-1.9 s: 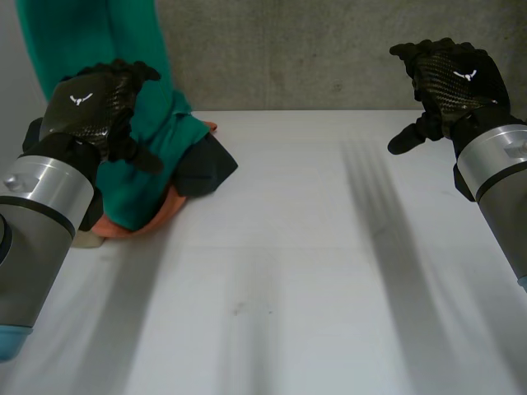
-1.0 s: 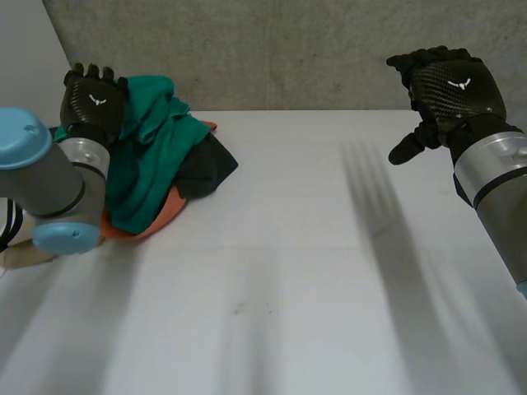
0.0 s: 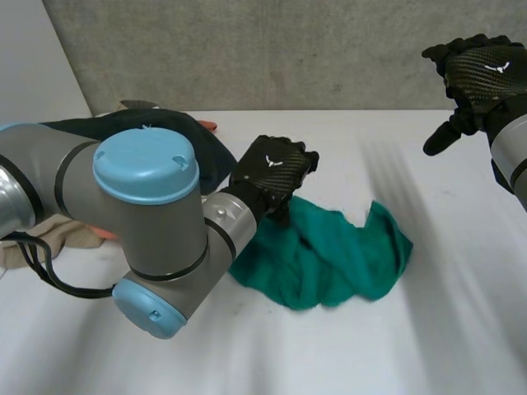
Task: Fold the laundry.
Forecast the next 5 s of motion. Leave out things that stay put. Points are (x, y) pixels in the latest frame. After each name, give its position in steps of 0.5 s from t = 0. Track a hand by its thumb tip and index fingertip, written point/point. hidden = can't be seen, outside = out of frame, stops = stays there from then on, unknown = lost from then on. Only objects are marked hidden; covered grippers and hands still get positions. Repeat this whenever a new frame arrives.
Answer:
green towel: (317, 251) (313, 249) (309, 233) (306, 216) (313, 215) (327, 224) (340, 232) (346, 235) (326, 206) (318, 171) (321, 93)
left robot hand: (284, 225)/(315, 158) (222, 249)/(245, 175) (213, 213)/(231, 157) (204, 177)/(217, 139) (200, 190)/(215, 155) (200, 234)/(220, 193) (203, 264)/(228, 216) (208, 244)/(232, 195) (181, 199)/(201, 155) (177, 128)/(192, 93) (194, 101)/(205, 75)
right robot hand: (427, 151)/(424, 53) (403, 258)/(362, 182) (429, 213)/(397, 158) (455, 168)/(431, 135) (468, 183)/(444, 153) (473, 239)/(444, 200) (472, 271)/(439, 218) (434, 271)/(411, 219) (480, 226)/(460, 198) (503, 131)/(486, 108) (489, 98)/(474, 70)

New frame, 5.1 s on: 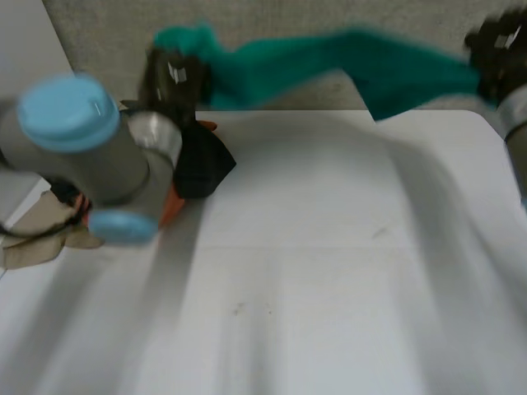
green towel: (321, 70) (329, 216) (329, 216) (338, 208) (353, 162) (349, 89) (344, 183) (349, 249) (363, 161) (359, 84) (342, 191)
left robot hand: (196, 103)/(207, 78) (200, 240)/(217, 193) (235, 248)/(258, 207) (217, 214)/(235, 183) (188, 151)/(206, 115) outside (198, 292)/(214, 262) (199, 301)/(217, 269) (206, 262)/(219, 230) outside (234, 226)/(247, 195)
right robot hand: (489, 99)/(473, 70) (458, 230)/(441, 203) (461, 235)/(445, 206) (487, 213)/(475, 184) (525, 148)/(525, 111) outside (514, 277)/(486, 248) (522, 281)/(496, 256) (523, 251)/(497, 230) outside (521, 196)/(503, 169)

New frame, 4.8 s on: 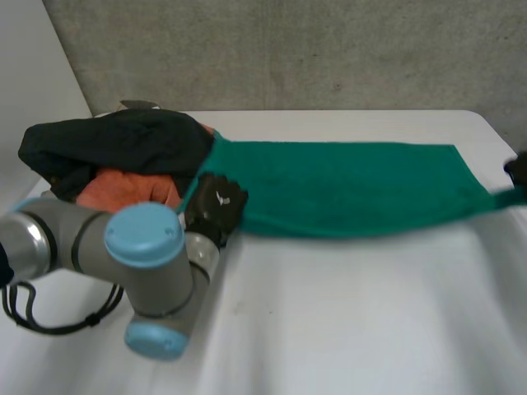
green towel: (342, 185) (343, 200) (345, 214) (349, 223) (358, 224) (338, 226) (328, 231) (318, 234) (295, 238) (290, 242) (291, 243)
left robot hand: (230, 235)/(244, 204) (239, 212)/(252, 181) (249, 190)/(260, 158) (250, 190)/(263, 148) (239, 224)/(258, 159) (213, 227)/(233, 150) (213, 225)/(232, 143) (220, 226)/(239, 142) (234, 206)/(250, 120) (261, 262)/(268, 187) (261, 238)/(278, 158)
right robot hand: (525, 197)/(509, 173) (512, 194)/(495, 162) (497, 190)/(482, 152) (499, 203)/(487, 164) (525, 240)/(520, 210) (352, 233)/(342, 204) (343, 245)/(318, 194) (362, 240)/(331, 194) (331, 232)/(304, 167) (322, 263)/(298, 197) (339, 265)/(322, 197)

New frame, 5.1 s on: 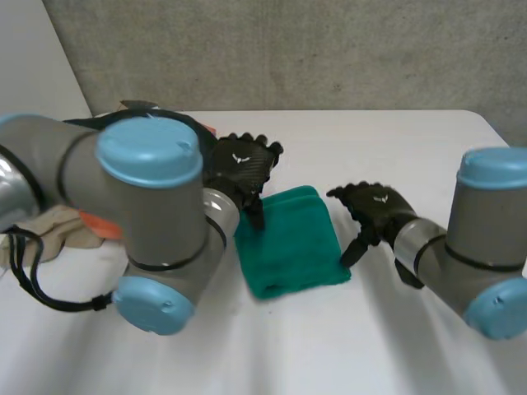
green towel: (291, 243) (290, 231) (371, 187) (467, 157) (480, 165) stops
dark navy shorts: (132, 151) (132, 151) (132, 151) (132, 151) (132, 151) (195, 167) (299, 196) (383, 221) (381, 235) (379, 248) (380, 253)
orange towel: (136, 188) (136, 188) (136, 188) (136, 188) hidden hidden hidden (132, 177) (110, 163) (88, 149) (84, 160)
khaki garment: (81, 202) (81, 202) (81, 202) (81, 202) (81, 202) (81, 202) (81, 202) (80, 200) (75, 192) (71, 184) (67, 189)
left robot hand: (259, 228)/(279, 146) (258, 237)/(283, 158) (276, 239)/(309, 157) (303, 242)/(344, 153) (291, 202)/(326, 105) (292, 172)/(319, 89) (312, 170)/(334, 117) (308, 167)/(325, 137) (210, 156)/(216, 123) (112, 146)/(107, 110) (155, 166)/(165, 112)
right robot hand: (343, 263)/(329, 194) (338, 247)/(328, 200) (407, 197)/(406, 168) (490, 172)/(502, 130) outside outside outside (434, 208)/(417, 128) (429, 220)/(405, 154) (425, 232)/(393, 181) (427, 233)/(392, 171)

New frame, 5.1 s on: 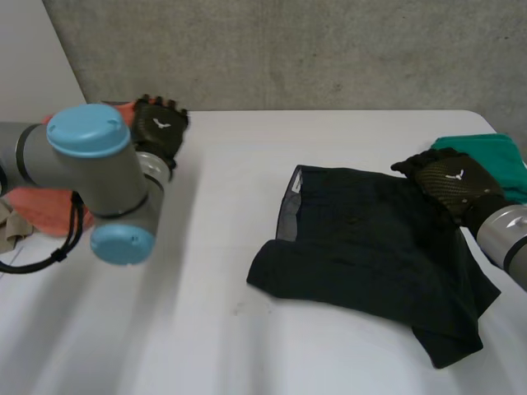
dark navy shorts: (380, 253) (383, 255) (243, 189) (293, 248) (299, 257) (309, 250) (309, 182) (309, 92) (309, 125) (309, 189) (306, 201)
left robot hand: (171, 171)/(184, 113) (291, 303)/(319, 263) (191, 64)/(200, 41) (289, 175)/(317, 117) (230, 319)/(258, 265) (230, 315)/(252, 270) (221, 173)/(239, 132) outside outside (224, 214)/(240, 181) (226, 214)/(241, 179)
right robot hand: (428, 232)/(393, 168) (461, 278)/(420, 203) (459, 259)/(417, 181) (452, 248)/(411, 170) (422, 280)/(376, 223) (409, 270)/(378, 236) (453, 177)/(430, 148) outside outside (390, 211)/(372, 156) (400, 262)/(369, 217)

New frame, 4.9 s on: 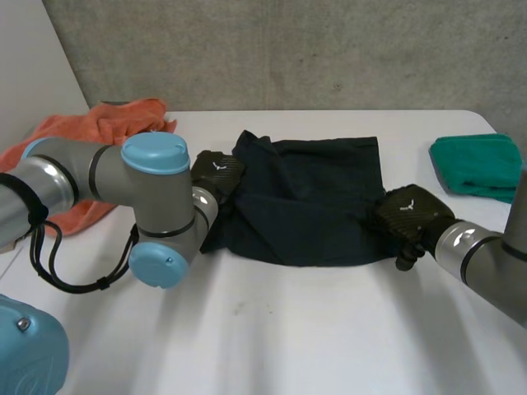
dark navy shorts: (306, 202) (304, 201) (303, 201) (303, 202) (299, 183) (309, 183) (317, 95) (296, 136) (296, 195) (296, 254) (296, 290)
left robot hand: (228, 208)/(243, 174) (218, 238)/(234, 197) (222, 261)/(240, 219) (236, 282)/(256, 241) (223, 219)/(243, 183) (194, 160)/(212, 122) (198, 25)/(206, 0) (214, 146)/(228, 115) (224, 178)/(245, 140) (234, 209)/(262, 165) (240, 228)/(273, 179)
right robot hand: (401, 266)/(368, 218) (398, 247)/(370, 212) (398, 242)/(372, 212) (401, 246)/(373, 215) (412, 202)/(388, 173) (438, 140)/(413, 111) (424, 25)/(408, 0) (383, 133)/(362, 103) (393, 212)/(366, 180) (404, 290)/(371, 258) (410, 337)/(373, 304)

